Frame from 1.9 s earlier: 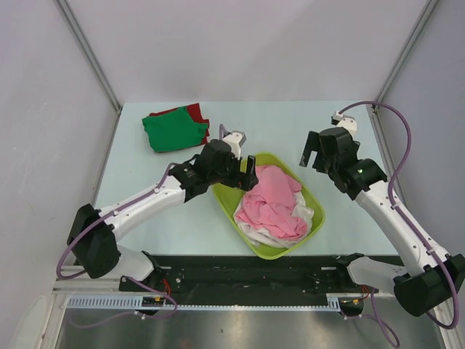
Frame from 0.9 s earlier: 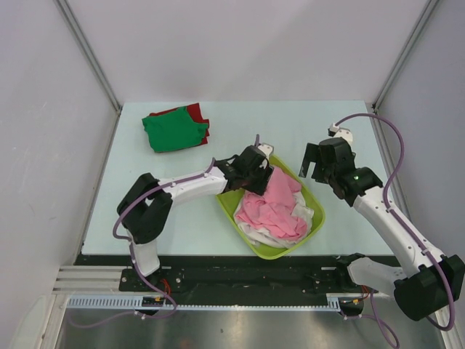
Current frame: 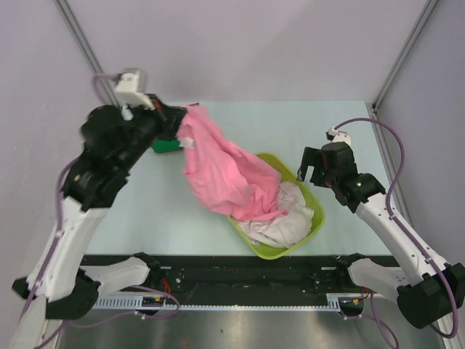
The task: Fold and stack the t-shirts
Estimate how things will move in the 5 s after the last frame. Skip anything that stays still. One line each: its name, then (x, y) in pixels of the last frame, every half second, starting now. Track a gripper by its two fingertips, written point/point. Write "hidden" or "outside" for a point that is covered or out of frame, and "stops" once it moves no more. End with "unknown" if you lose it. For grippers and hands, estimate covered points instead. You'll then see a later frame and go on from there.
pink t-shirt: (227, 173) (191, 198) (168, 218) (199, 217) (194, 217) (197, 216) stops
lime green plastic basket: (269, 206) (269, 206) (269, 206) (269, 206) (260, 180) (274, 159) (294, 142) (321, 133) (337, 130) (341, 130) (346, 128)
white t-shirt: (277, 215) (277, 215) (277, 215) (277, 215) (260, 196) (273, 169) (292, 149) (317, 139) (331, 136) (335, 135) (338, 133)
robot's left gripper: (186, 108)/(186, 108) (110, 166)/(110, 166) (82, 186)/(82, 186) (161, 181)/(189, 177) (176, 193)/(202, 189) (178, 195)/(203, 191) (181, 199)/(205, 195) stops
robot's right gripper: (299, 171)/(326, 176) (292, 177)/(318, 179) (288, 184)/(314, 185) (294, 185)/(319, 187) (294, 191)/(295, 191) (308, 172)/(309, 172) (331, 154)/(333, 154) (351, 148)/(352, 148) (353, 138)/(375, 148) (279, 139)/(305, 142) (297, 170)/(320, 175)

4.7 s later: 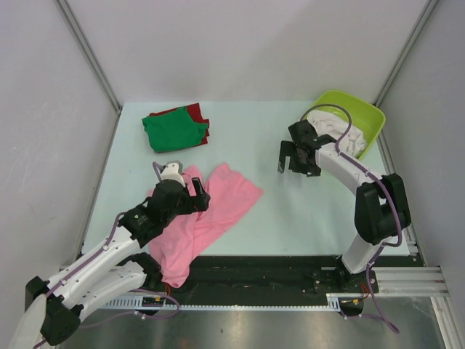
lime green plastic basket: (344, 129) (348, 126) (352, 123) (355, 123) (359, 123) (366, 124) (372, 126) stops
white t-shirt: (336, 135) (340, 132) (344, 130) (350, 130) (356, 130) (364, 132) (369, 135) stops
robot's left gripper: (184, 199)/(208, 196) (185, 199)/(208, 196) (184, 199)/(208, 196) (186, 200)/(209, 197) (187, 199)/(210, 196) (186, 199)/(209, 196) (186, 199)/(209, 197) (170, 174)/(194, 167) (177, 176)/(191, 171) (186, 180)/(188, 179) (180, 169)/(180, 169)
robot's right gripper: (283, 171)/(307, 174) (312, 172)/(335, 179) (338, 172)/(360, 182) (375, 156)/(394, 170) (295, 139)/(318, 147) (289, 138)/(311, 142) (310, 135)/(333, 141) (242, 156)/(264, 153) (242, 166)/(265, 162) (245, 169)/(268, 165) (229, 175)/(249, 172)

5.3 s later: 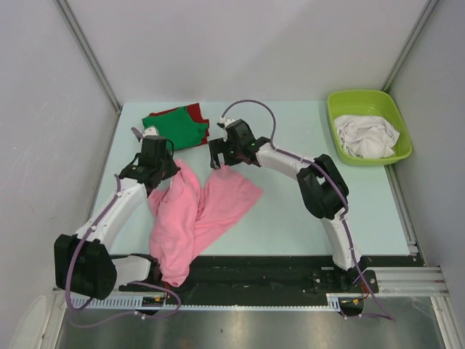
pink t-shirt: (199, 214) (199, 214) (210, 203) (239, 172) (262, 215) stops
robot's left gripper: (173, 167)/(173, 167) (169, 174)/(169, 174) (162, 159)/(162, 159) (164, 150)/(164, 150) (189, 224)/(207, 217) (194, 176)/(213, 168) (190, 180)/(199, 175) (195, 184)/(196, 183) (195, 183)/(195, 183) (192, 169)/(192, 169) (194, 178)/(194, 178)
robot's right gripper: (213, 166)/(232, 160) (220, 172)/(224, 170) (265, 145)/(265, 145) (341, 124)/(341, 124) (316, 167)/(347, 170) (289, 163)/(317, 163) (288, 175)/(315, 174) (289, 176)/(316, 176) (305, 190)/(329, 196) (302, 193)/(321, 198) (309, 189)/(309, 189)

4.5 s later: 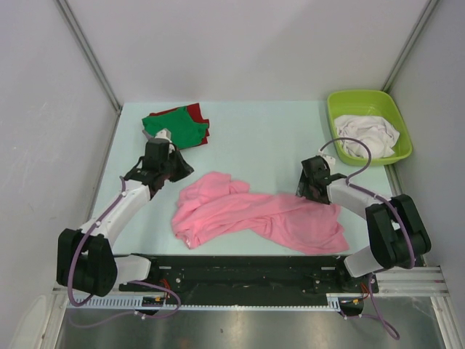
pink t-shirt: (262, 216) (262, 216) (262, 216) (262, 216) (262, 216) (262, 216) (262, 216) (262, 216) (262, 216) (260, 214) (240, 187)
robot's left gripper: (192, 170)/(192, 170) (194, 179)/(194, 179) (188, 183)/(204, 176) (193, 188)/(205, 181) (194, 190)/(206, 183) (195, 191)/(207, 184) (196, 188)/(207, 180) (196, 185)/(209, 178) (201, 181)/(205, 181) (202, 182)/(202, 182) (175, 138)/(175, 138)
robot's right gripper: (302, 194)/(320, 198) (309, 186)/(309, 186) (324, 164)/(345, 172) (327, 184)/(343, 192) (322, 190)/(336, 197) (326, 197)/(340, 205) (331, 206)/(331, 206) (328, 206)/(328, 206) (326, 206)/(326, 206) (321, 195)/(321, 195) (330, 147)/(330, 147)

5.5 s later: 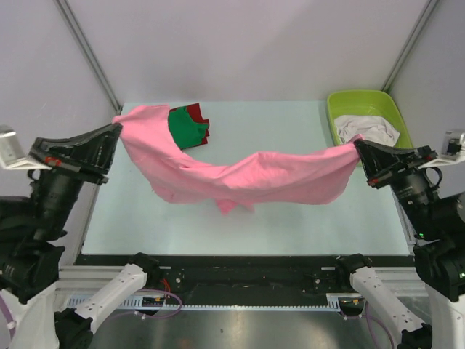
pink t-shirt: (232, 172) (221, 195) (252, 225) (259, 223) stops
robot's left gripper: (120, 120)/(120, 120) (71, 101)/(71, 101) (197, 152)/(197, 152) (195, 143)/(195, 143) (176, 168)/(200, 162) (171, 194)/(194, 186) stops
robot's right gripper: (358, 137)/(358, 137) (393, 127)/(393, 127) (327, 169)/(327, 169) (325, 170)/(326, 170) (319, 164)/(343, 175) (245, 187)/(267, 183) (217, 205)/(237, 199) (212, 216)/(232, 207) (217, 224)/(237, 212) (246, 192)/(271, 186) (312, 162)/(334, 169)

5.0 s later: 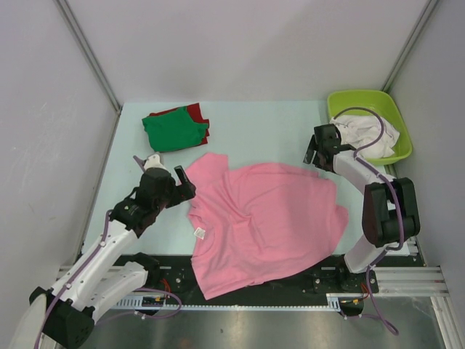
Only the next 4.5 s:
pink t-shirt: (259, 222) (259, 222) (259, 222) (259, 222) (264, 218) stops
robot's left gripper: (171, 195)/(193, 187) (172, 193)/(195, 186) (173, 192)/(195, 184) (172, 192)/(195, 184) (173, 192)/(195, 184) (174, 192)/(197, 184) (172, 166)/(193, 157) (181, 161)/(200, 157) (203, 160)/(205, 160) (208, 162)/(208, 162)
robot's right gripper: (311, 161)/(334, 168) (315, 170)/(329, 175) (313, 171)/(319, 173) (316, 172)/(316, 172) (316, 138)/(316, 138) (323, 133)/(323, 133) (323, 133)/(323, 133) (321, 136)/(321, 136) (319, 137)/(319, 137) (317, 139)/(317, 139)

